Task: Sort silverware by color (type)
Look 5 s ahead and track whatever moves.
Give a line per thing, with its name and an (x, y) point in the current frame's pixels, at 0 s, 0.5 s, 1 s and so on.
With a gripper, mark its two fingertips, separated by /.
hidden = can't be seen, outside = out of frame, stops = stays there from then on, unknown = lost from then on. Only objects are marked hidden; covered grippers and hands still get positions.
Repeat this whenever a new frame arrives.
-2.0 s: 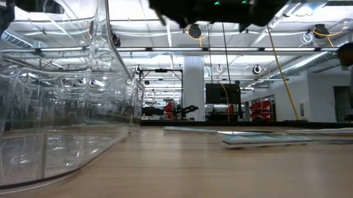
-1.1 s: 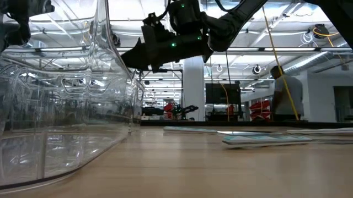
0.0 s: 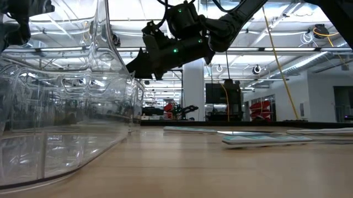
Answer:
knife with teal and white handle: (301, 141) (301, 141) (301, 141) (301, 141) (301, 141) (301, 127) (302, 92) hidden hidden hidden hidden
robot's left gripper: (54, 6)/(49, 1) (54, 4)/outside (66, 6)/(63, 0) outside outside outside outside outside outside outside outside
robot's right gripper: (122, 72)/(124, 74) (144, 30)/(144, 33) (230, 56)/(225, 60) (278, 90)/(266, 94) (279, 120)/(256, 117) (291, 165)/(272, 157) (281, 118)/(276, 117) outside outside outside outside

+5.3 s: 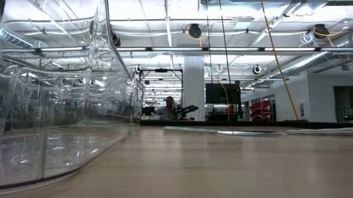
knife with teal and white handle: hidden hidden hidden hidden (49, 16) (46, 25) (32, 34) (41, 49) (64, 68) (60, 95) (60, 95)
robot's left gripper: outside outside outside outside outside (94, 28)/(97, 26) (69, 41)/(71, 40) (69, 56)/(72, 55) (92, 67)/(96, 68) (101, 64)/(108, 65) (119, 62)/(124, 62)
robot's right gripper: outside outside outside outside outside outside outside outside outside outside (281, 13)/(271, 15)

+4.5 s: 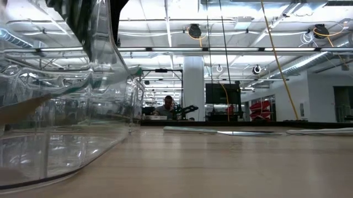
knife with teal and white handle: (60, 95) (60, 95) (59, 95) (58, 97) (55, 111) (52, 124) (50, 135) stops
knife with teal and white handle: (222, 131) (222, 131) (222, 131) (222, 131) (222, 131) (222, 131) (222, 131) (222, 131) (221, 131) (226, 92) (273, 28)
robot's left gripper: (101, 64)/(108, 65) (119, 62)/(124, 62) (129, 69)/(135, 71) (105, 63)/(110, 66) (116, 57)/(120, 58) (165, 4)/(171, 1) (168, 9)/(175, 7) (169, 5)/(177, 1) (172, 5)/(180, 1) (174, 3)/outside outside
robot's right gripper: outside (281, 13)/(271, 15) (280, 16)/(270, 17) (280, 16)/(270, 17) (280, 18)/(271, 19) (252, 69)/(248, 68) (223, 96)/(222, 96) (211, 129)/(211, 126) (210, 135)/(210, 135) (217, 102)/(217, 102) (245, 17)/(244, 18)

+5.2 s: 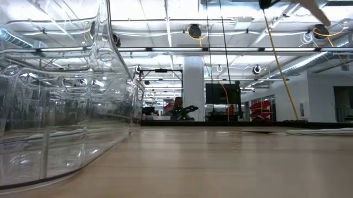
knife with teal and white handle: (302, 1) hidden hidden hidden hidden hidden hidden hidden hidden hidden (43, 13)

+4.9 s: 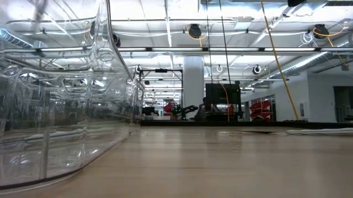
knife with teal and white handle: (41, 6) (51, 42) (61, 79) (57, 112) (54, 134) stops
knife with teal and white handle: (302, 132) (302, 132) (302, 132) (302, 132) (302, 132) (303, 132) (305, 132) (307, 133) (307, 133) (300, 129) (284, 113)
clear plastic bin: (63, 102) (60, 101) (57, 101) stops
robot's left gripper: outside outside (111, 50)/(116, 46) (119, 45)/(128, 38) (132, 32)/(139, 24) (150, 27)/(158, 19) (151, 27)/(159, 19) (151, 27)/(159, 19) (153, 25)/(160, 16) stops
robot's right gripper: outside outside outside outside (281, 43)/(278, 46) (299, 100)/(298, 97) (323, 128)/(318, 122) (313, 120)/(309, 117) (318, 136)/(312, 131) (323, 140)/(322, 139) (298, 118)/(296, 117)

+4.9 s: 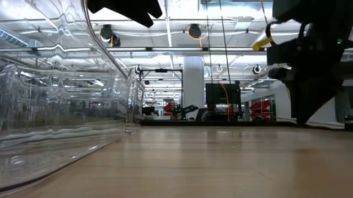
knife with teal and white handle: (288, 120) (269, 84) (246, 51) (242, 49) (221, 37) (213, 31) (212, 29) (212, 24) (217, 15) (185, 37) (137, 51)
robot's left gripper: (153, 25)/(161, 17) (158, 22)/(166, 13) (174, 5)/outside (193, 4)/outside (195, 17)/(207, 7) (199, 35)/(217, 21) (210, 39)/(232, 18) (211, 39)/(233, 17) (227, 48)/(249, 28) (238, 36)/(243, 31) outside
robot's right gripper: (297, 120)/(296, 120) (287, 95)/(285, 94) (259, 60)/(258, 59) (252, 61)/(250, 59) (230, 46)/(229, 44) (222, 41)/(221, 38) (222, 41)/(221, 38) (221, 38)/(220, 35) (222, 36)/(221, 33) (222, 35)/(221, 31) (228, 22)/outside

